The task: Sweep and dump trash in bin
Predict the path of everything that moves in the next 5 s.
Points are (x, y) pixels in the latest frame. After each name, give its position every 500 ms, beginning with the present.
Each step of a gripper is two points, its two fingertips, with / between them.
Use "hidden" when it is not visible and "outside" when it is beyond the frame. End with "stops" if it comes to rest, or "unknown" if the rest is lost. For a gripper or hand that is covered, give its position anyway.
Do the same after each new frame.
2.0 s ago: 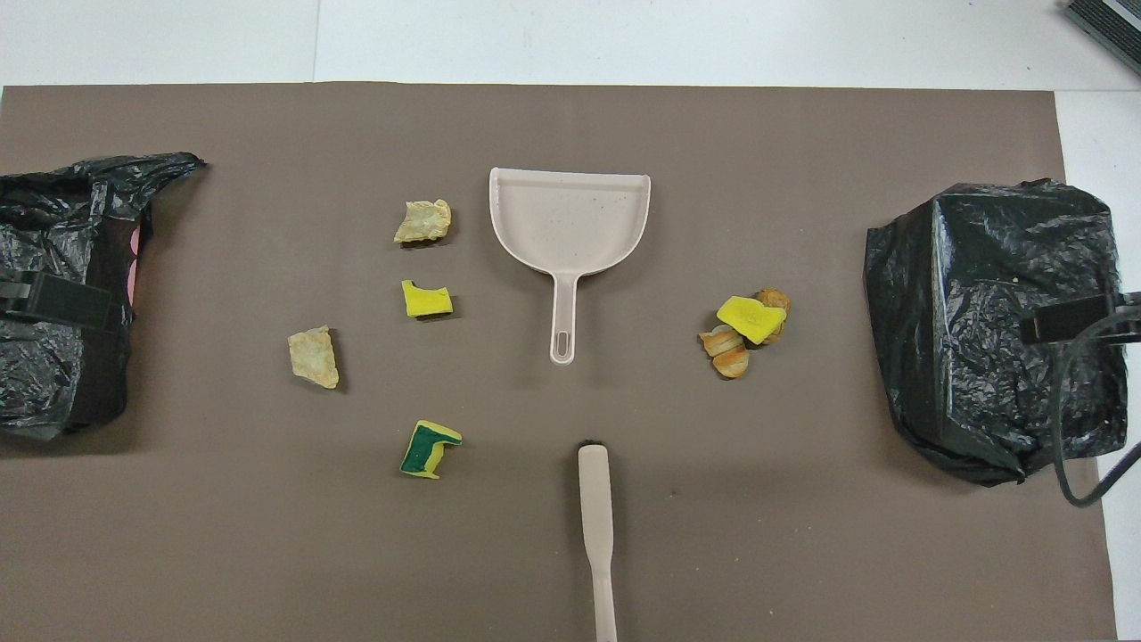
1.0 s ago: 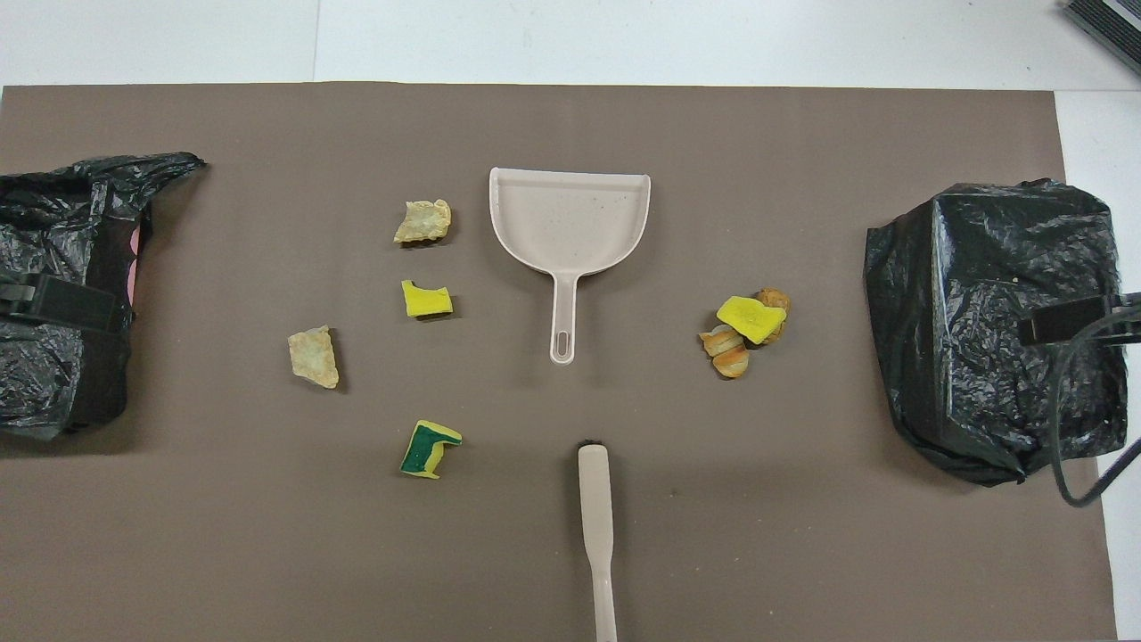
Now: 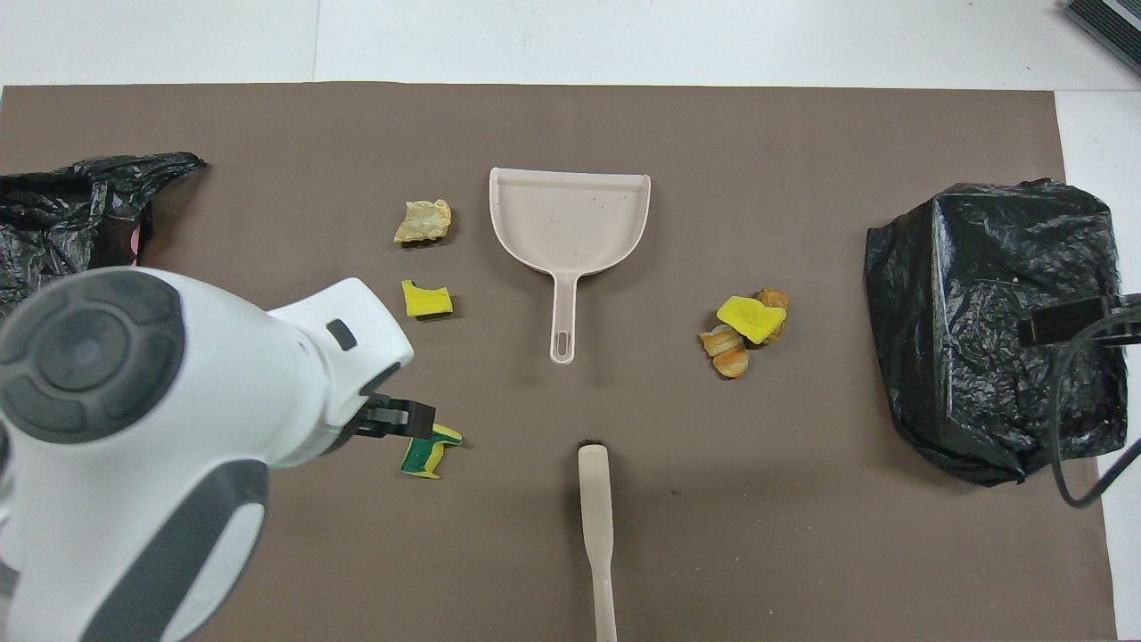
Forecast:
beige hand brush: (597, 546) (597, 546) (597, 546) (597, 546) (597, 546) (600, 547) (536, 519) (423, 462) (322, 434) (285, 418) (316, 409)
bread piece: hidden (314, 357) (314, 357) (314, 357) (314, 357) (314, 357) (314, 357) (313, 357) (307, 358) (304, 355) (348, 346)
robot's left gripper: (410, 421)/(318, 410) (527, 490)/(443, 480) (611, 557)/(535, 545) (633, 590)/(562, 578) (633, 599)/(568, 590) (608, 591)/(589, 588) (548, 564)/(528, 564) (434, 481)/(413, 485) (333, 445)/(313, 454) (309, 446)/(290, 454) (335, 438)/(315, 441)
robot's right gripper: (1126, 328)/(1027, 333) (1125, 329)/(1026, 334) (1123, 329)/(1024, 334) (1112, 340)/(1014, 347) (1106, 352)/(1007, 361) (1070, 351)/(974, 364) (1054, 326)/(960, 338) (890, 288)/(803, 295) (684, 284)/(612, 275) (606, 308)/(540, 297) (598, 332)/(533, 324)

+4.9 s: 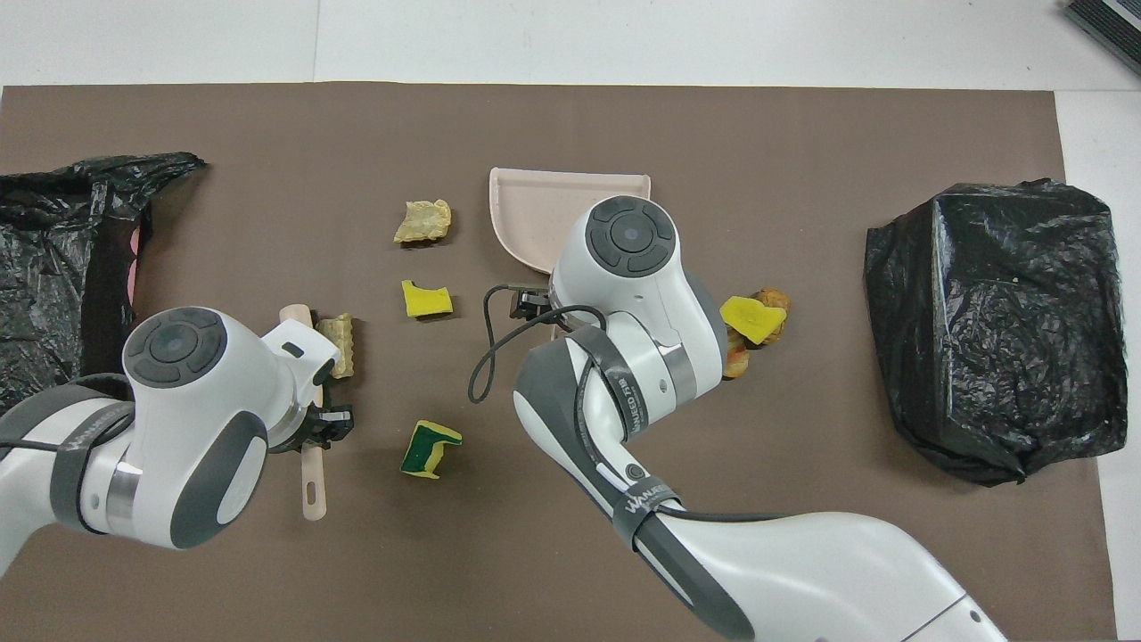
beige dustpan: (569, 239) (569, 239) (550, 241) (572, 208) (585, 241) (598, 288) (593, 332) (585, 377) (591, 391) (585, 400) (580, 403)
beige hand brush: (305, 410) (348, 407) (323, 353) (308, 264) (315, 228) (341, 251) (366, 296) (373, 327) (335, 335) (340, 351) (393, 382)
bread piece: (424, 221) (424, 221) (424, 221) (424, 221) (424, 221) (429, 233) (445, 275) (458, 309) stops
small yellow sponge piece: (426, 300) (426, 300) (426, 300) (426, 300) (426, 300) (426, 300) (435, 321) (444, 341) (444, 341) (444, 341) (466, 344)
bread piece: (332, 346) (397, 348) (404, 351) (405, 351) (405, 351) (405, 351) (405, 361) (405, 371) (405, 371) (405, 371) (438, 386)
robot's left gripper: (324, 439)/(305, 443) (361, 439)/(341, 438) (325, 389)/(306, 385) (304, 301)/(287, 293) (300, 260)/(285, 250) (325, 283)/(314, 270) (349, 345)/(338, 332) (364, 364)/(349, 354) (335, 377)/(316, 372) (332, 379)/(314, 374) (394, 416)/(378, 409)
robot's right gripper: (598, 327)/(533, 318) (590, 334)/(540, 328) (562, 338)/(540, 337) (626, 301)/(604, 309) (695, 307)/(679, 325) (724, 314)/(716, 336) (718, 349)/(713, 372) (698, 381)/(696, 405) (706, 388)/(705, 412) (706, 403)/(703, 427) (695, 413)/(691, 437)

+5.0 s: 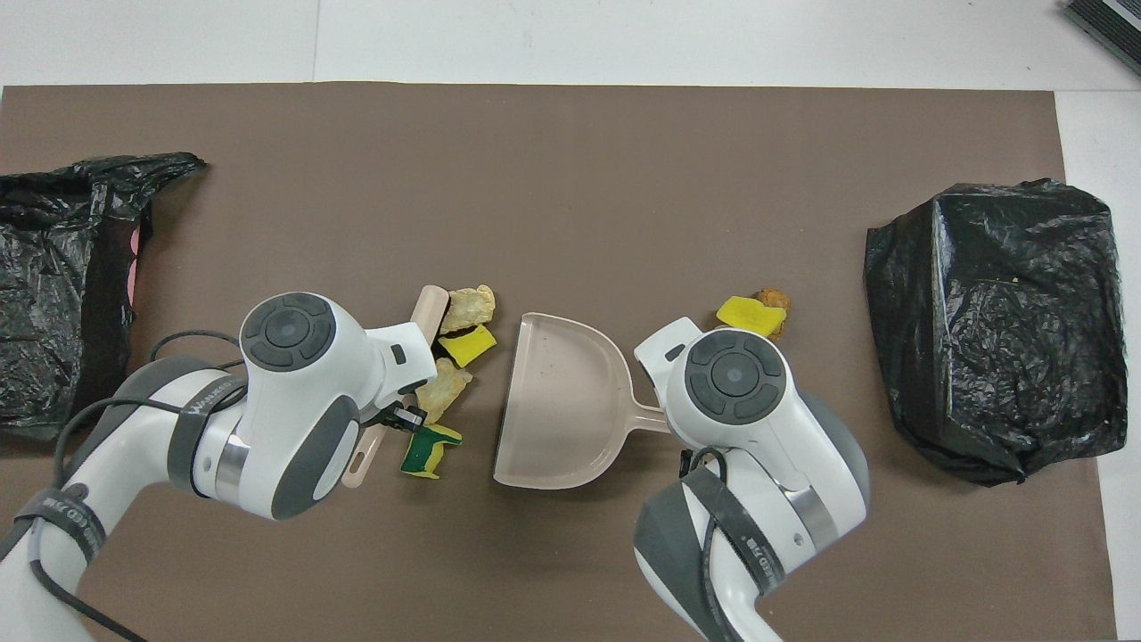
beige dustpan: (579, 403) (579, 408) (580, 412) (581, 426) (583, 432) (585, 432) (585, 432) (586, 432) (601, 394) (700, 323) (867, 271)
beige hand brush: (396, 383) (458, 440) (491, 475) (446, 523) (431, 523) (473, 510) (501, 515) (475, 507) (468, 508) (493, 528) (533, 572)
bread piece: (467, 309) (522, 342) (571, 371) (555, 379) (552, 382) (555, 382) (556, 382) (558, 382) (575, 346) (683, 271) (856, 223)
small yellow sponge piece: (467, 344) (528, 385) (586, 430) (585, 440) (587, 445) (589, 446) (593, 446) (597, 444) (608, 413) (709, 350) (872, 306)
bread piece: (440, 387) (501, 430) (550, 461) (552, 474) (554, 480) (558, 480) (564, 479) (567, 478) (570, 444) (661, 379) (814, 329)
green and yellow sponge piece: (428, 448) (451, 460) hidden hidden (462, 451) (502, 441) (538, 434) (531, 437) (542, 396) (637, 320) (803, 261)
robot's left gripper: (397, 418)/(380, 411) (457, 484)/(440, 476) (503, 508)/(484, 504) (462, 540)/(441, 546) (442, 556)/(424, 566) (502, 529)/(484, 536) (543, 543)/(524, 545) (486, 539)/(466, 540) (481, 539)/(460, 541) (503, 555)/(482, 558) (549, 617)/(530, 618)
robot's right gripper: (695, 414)/(691, 437) (695, 422)/(690, 445) (694, 423)/(690, 446) (692, 416)/(692, 440) (694, 417)/(694, 441) (695, 422)/(694, 446) (695, 423)/(694, 446) (696, 422)/(695, 446) (708, 408)/(705, 431) (824, 346)/(820, 371) (997, 328)/(989, 353)

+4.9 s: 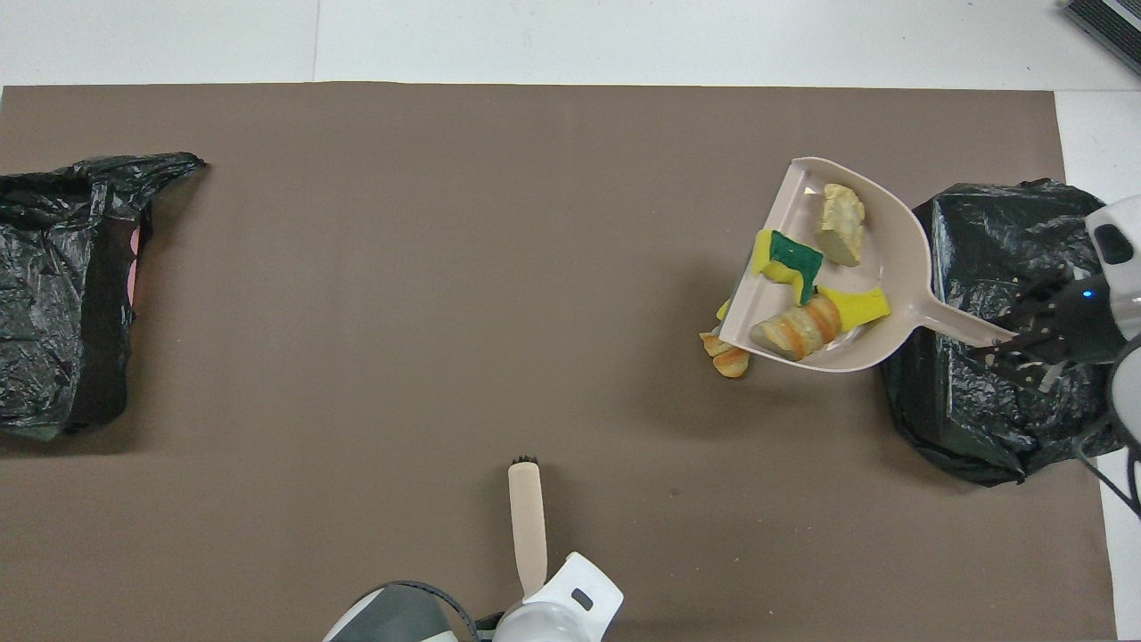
beige dustpan: (850, 271) (1017, 266) (1087, 286) (1120, 298) (1115, 315) (1108, 323) (1108, 304) (1117, 297) (1122, 305) (1116, 302) (1116, 318)
bread piece: (840, 223) (1005, 221) (1071, 239) (1091, 247) (1075, 278) (1059, 299) (1057, 285) (1057, 285) (1006, 322) (991, 332) (991, 332)
small yellow sponge piece: (856, 307) (1023, 298) (1105, 311) (1132, 309) (1132, 320) (1127, 325) (1117, 312) (1118, 314) (1112, 322) (1069, 314) (1034, 326)
bread piece: (797, 330) (964, 320) (1055, 342) (1107, 351) (1122, 366) (1110, 377) (1053, 374) stops
green and yellow sponge piece: (786, 262) (955, 255) (1031, 285) (1068, 302) (1070, 330) (1056, 359) (1022, 379) stops
robot's left gripper: (547, 612)/(528, 614) (552, 636)/(533, 638) (556, 639)/(533, 640) (570, 604)/(510, 607) (528, 444)/(455, 441) (364, 297)/(278, 282) (166, 305)/(60, 291) (148, 316)/(42, 303) (143, 309)/(37, 294) (136, 312)/(30, 296) (129, 313)/(21, 297)
robot's right gripper: (980, 328)/(972, 353) outside outside outside outside outside outside outside outside outside outside

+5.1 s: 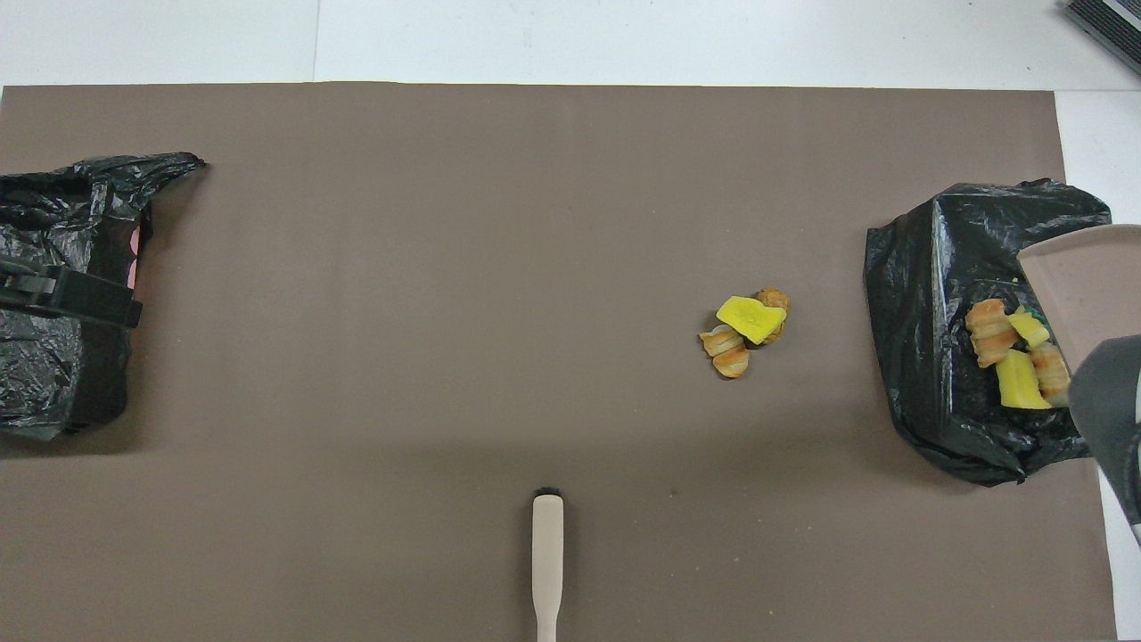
beige dustpan: (1116, 321) (1080, 321) (956, 259) (808, 223) (682, 210) (589, 216) (543, 224) (539, 232) (541, 239) stops
robot's left gripper: (128, 313)/(21, 297) (128, 314)/(21, 298) (126, 315)/(18, 299) (125, 316)/(16, 300) (117, 315)/(9, 300) (92, 313)/outside (98, 324)/outside (103, 346)/outside (99, 348)/outside (121, 331)/(17, 319) (273, 254)/(183, 236)
robot's right gripper: outside outside (1138, 310)/(1120, 339) (907, 324)/(880, 340) (711, 325)/(684, 328) (594, 320)/(568, 319) (548, 326)/(525, 326) (548, 326)/(525, 324) (560, 324)/(511, 322) (587, 339)/(512, 338) (592, 457)/(513, 461)

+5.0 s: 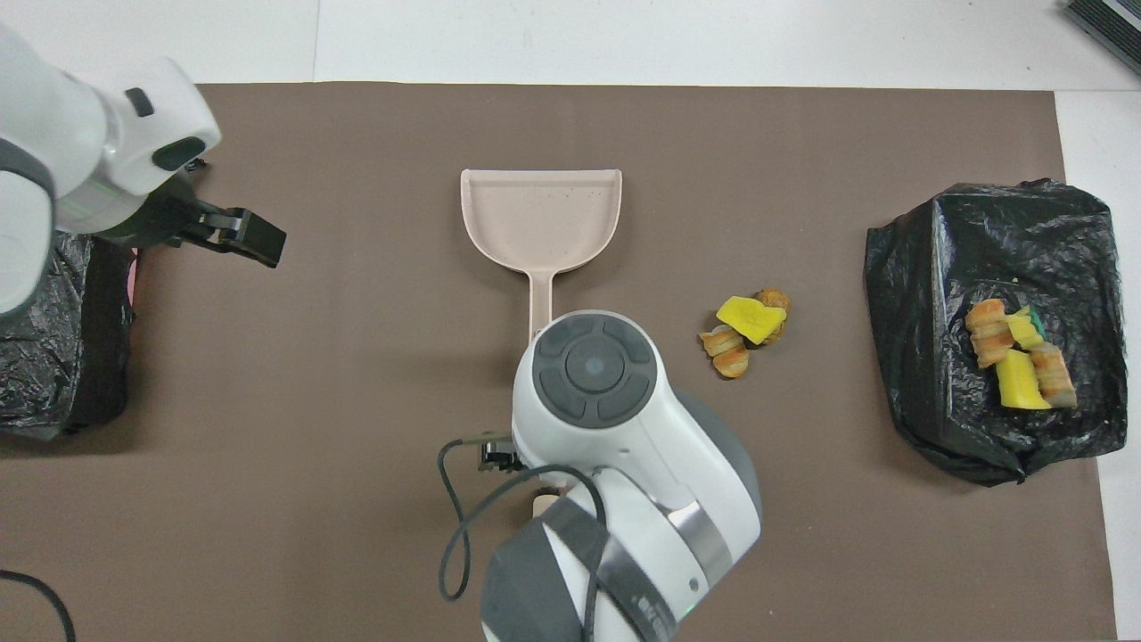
beige dustpan: (542, 241) (542, 241) (542, 241) (542, 241) (543, 240) (536, 236) (518, 228) (519, 260) (543, 321) (563, 355) (565, 358)
beige hand brush: (547, 585) (547, 585) (547, 585) (547, 585) (549, 584) (595, 564) (695, 519) (810, 443) (851, 391) (843, 383) (772, 404)
yellow sponge piece: (751, 317) (751, 317) (751, 317) (751, 317) (751, 317) (751, 317) (751, 317) (751, 317) (751, 317) (751, 317) (713, 340)
striped bread piece: (724, 350) (724, 350) (724, 350) (724, 350) (724, 350) (724, 350) (724, 350) (724, 350) (724, 350) (724, 350) (702, 365)
brown bread piece: (770, 310) (770, 310) (770, 310) (770, 310) (770, 310) (770, 310) (770, 310) (770, 310) (770, 310) (770, 310) (719, 320)
robot's left gripper: (282, 252)/(193, 235) (463, 252)/(385, 247) (559, 270)/(488, 265) (575, 311)/(510, 307) (559, 310)/(523, 308) (547, 305)/(525, 304) (474, 294)/(454, 284) (447, 311)/(434, 293) (461, 366)/(453, 344) (478, 390)/(473, 368) (477, 393)/(472, 372)
robot's right gripper: (592, 465)/(512, 469) (601, 593)/(525, 594) (587, 629)/(516, 627) outside outside (571, 636)/(552, 634) (684, 584)/(663, 581) (832, 480)/(811, 481) (880, 409)/(859, 412) (861, 412)/(842, 416) (791, 430)/(773, 433)

